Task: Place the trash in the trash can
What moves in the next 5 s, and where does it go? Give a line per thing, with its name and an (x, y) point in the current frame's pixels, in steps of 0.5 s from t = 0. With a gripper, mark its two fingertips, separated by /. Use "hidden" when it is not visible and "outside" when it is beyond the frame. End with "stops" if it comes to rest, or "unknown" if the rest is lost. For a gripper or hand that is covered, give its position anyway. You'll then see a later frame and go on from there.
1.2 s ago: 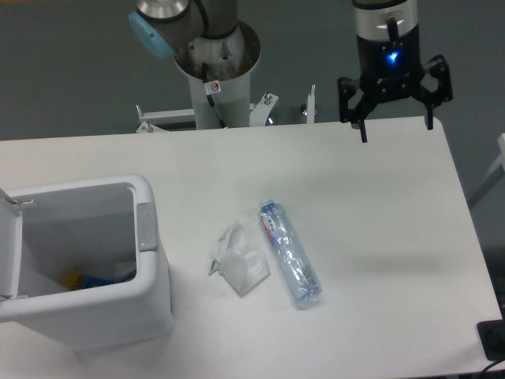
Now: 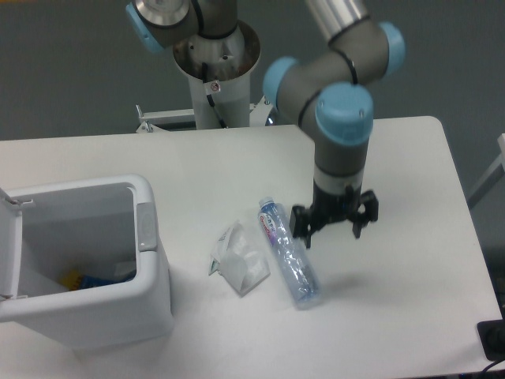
clear plastic water bottle: (290, 253) (290, 253) (290, 253) (290, 252) (293, 254) (291, 268) (205, 262) (85, 257) (70, 278) (74, 284) (75, 284)
gripper: (354, 231)/(309, 240) (334, 271)/(292, 280) (320, 280)/(280, 288) (312, 284)/(286, 289) (313, 282)/(289, 287) (343, 306)/(311, 311) (246, 291)/(195, 286) (96, 294)/(45, 280) (83, 286)/(6, 262) (152, 267)/(72, 254) (313, 251)/(264, 258)

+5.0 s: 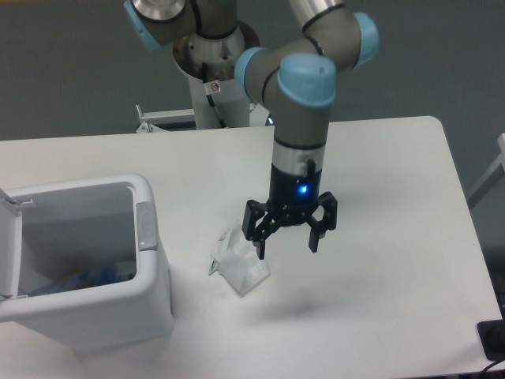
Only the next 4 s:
crumpled white plastic wrapper: (239, 260) (248, 265) (256, 270) (303, 295) (288, 282) (167, 261) (103, 255) (91, 256) (101, 260)
gripper: (313, 251)/(264, 258) (263, 255)/(219, 256) (239, 267)/(239, 267) (274, 280)/(274, 280) (296, 288)/(296, 288) (145, 237)/(145, 237) (60, 258)/(60, 258) (94, 221)/(24, 209) (246, 207)/(182, 210)

